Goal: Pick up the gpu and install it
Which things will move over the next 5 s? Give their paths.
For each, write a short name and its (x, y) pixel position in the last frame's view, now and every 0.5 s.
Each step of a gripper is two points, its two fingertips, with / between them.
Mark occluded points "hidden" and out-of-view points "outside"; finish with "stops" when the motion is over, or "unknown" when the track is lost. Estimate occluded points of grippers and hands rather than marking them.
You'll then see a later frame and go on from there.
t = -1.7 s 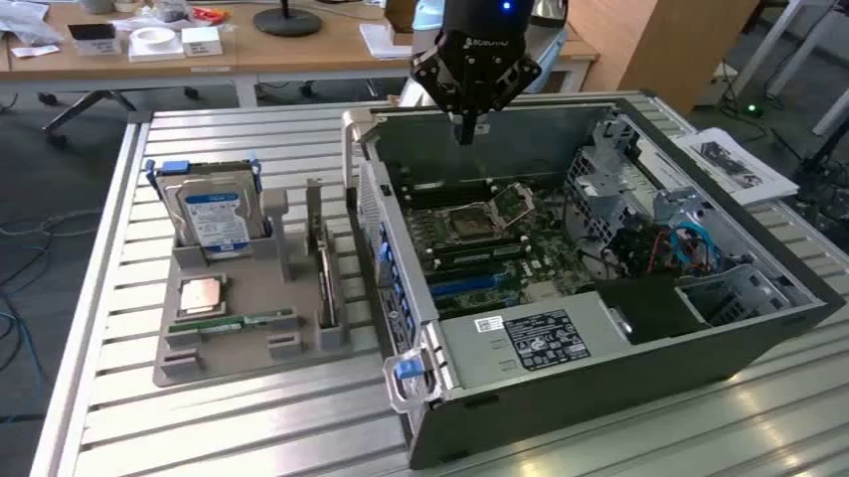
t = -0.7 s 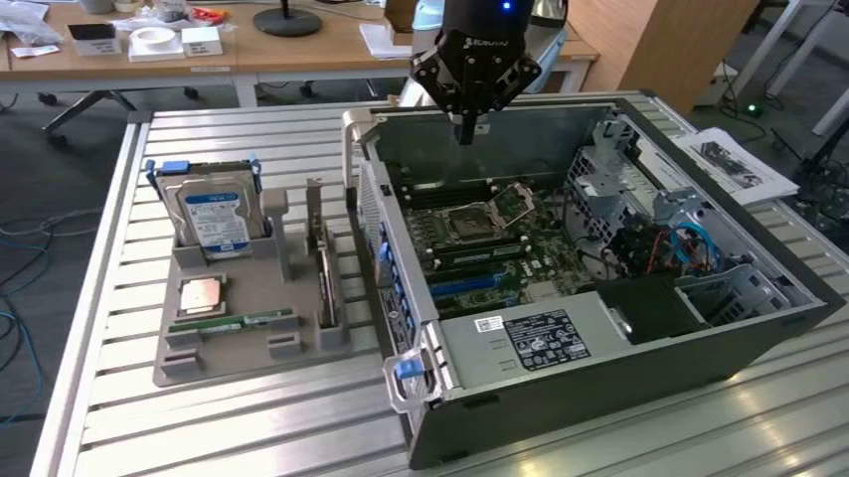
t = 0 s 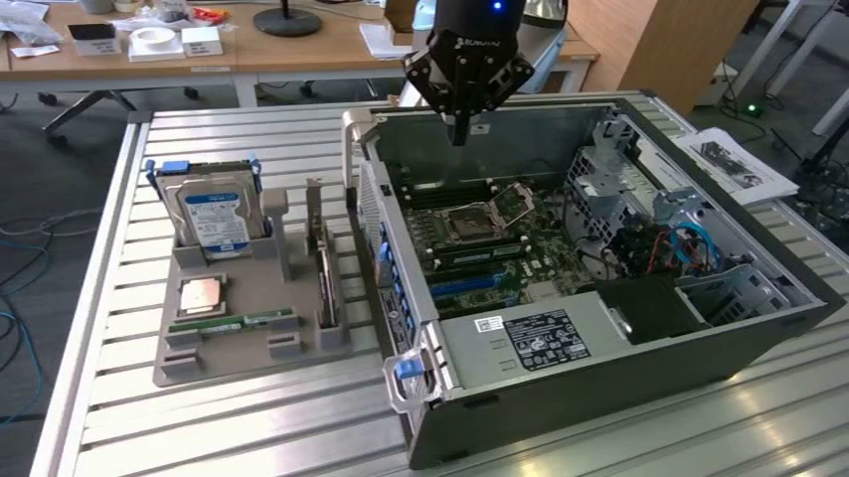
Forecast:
gripper: (456, 141)/(456, 141) (443, 142)/(442, 142) (429, 143)/(429, 143) (417, 145)/(416, 145) (406, 146)/(406, 146) (397, 146)/(396, 147) (388, 147)/(387, 147) (379, 148)/(378, 148) (367, 150)/(367, 150) (354, 151)/(354, 151) (342, 152)/(342, 152)

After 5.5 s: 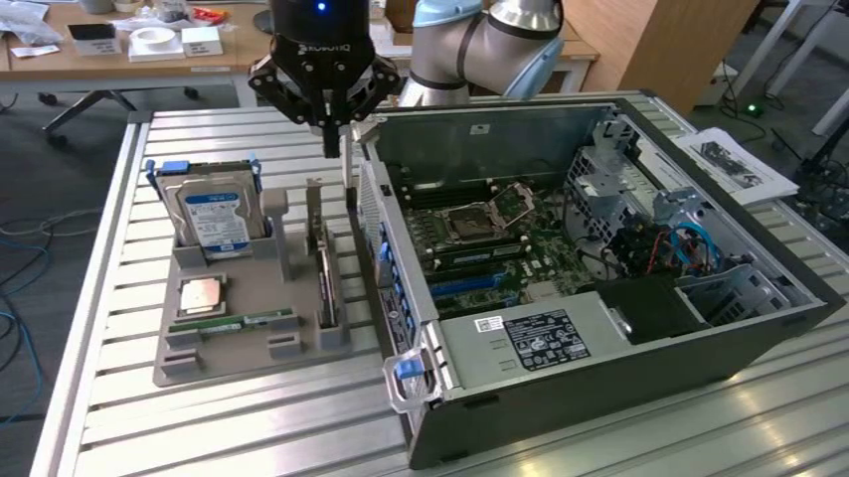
gripper: (332, 154)/(331, 154) (323, 155)/(323, 155) (322, 155)/(322, 155) (321, 155)/(320, 155) (317, 157)/(317, 157) (316, 162)/(315, 162) (314, 168)/(314, 168) (314, 174)/(313, 174) (315, 181)/(314, 181) stops

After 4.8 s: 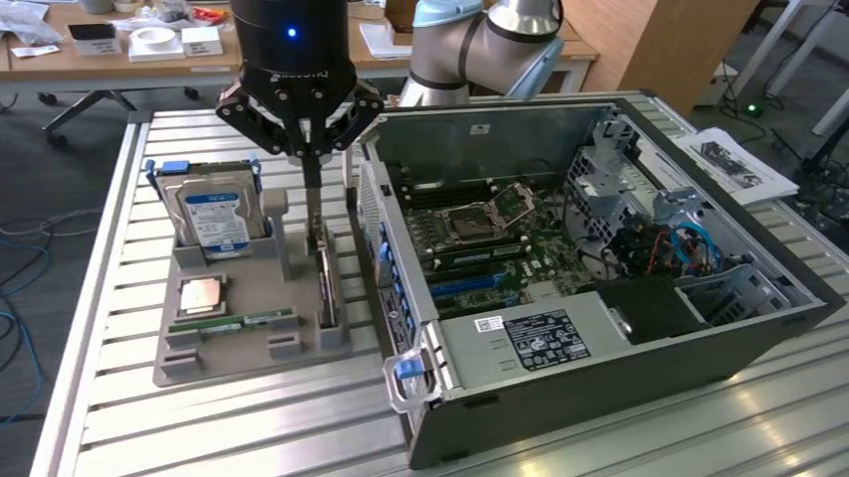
gripper: (315, 184)/(314, 184) (315, 184)/(314, 184) (315, 184)/(314, 184) (326, 183)/(302, 184) (332, 182)/(297, 184) (332, 184)/(297, 186) (332, 190)/(298, 193) (332, 197)/(299, 200) (333, 204)/(300, 207) (333, 210)/(301, 213) (334, 217)/(301, 219)

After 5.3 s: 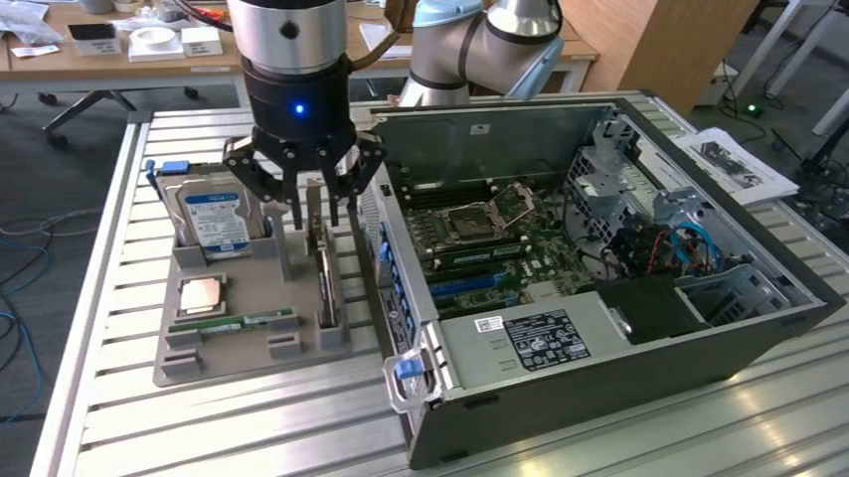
gripper: (334, 220)/(302, 223) (334, 226)/(303, 229) (335, 232)/(304, 235) (335, 235)/(304, 238) (335, 235)/(304, 238) (339, 234)/(300, 238) (341, 236)/(298, 240) (341, 241)/(299, 245) (342, 246)/(300, 250) (342, 251)/(300, 255) (342, 256)/(301, 260)

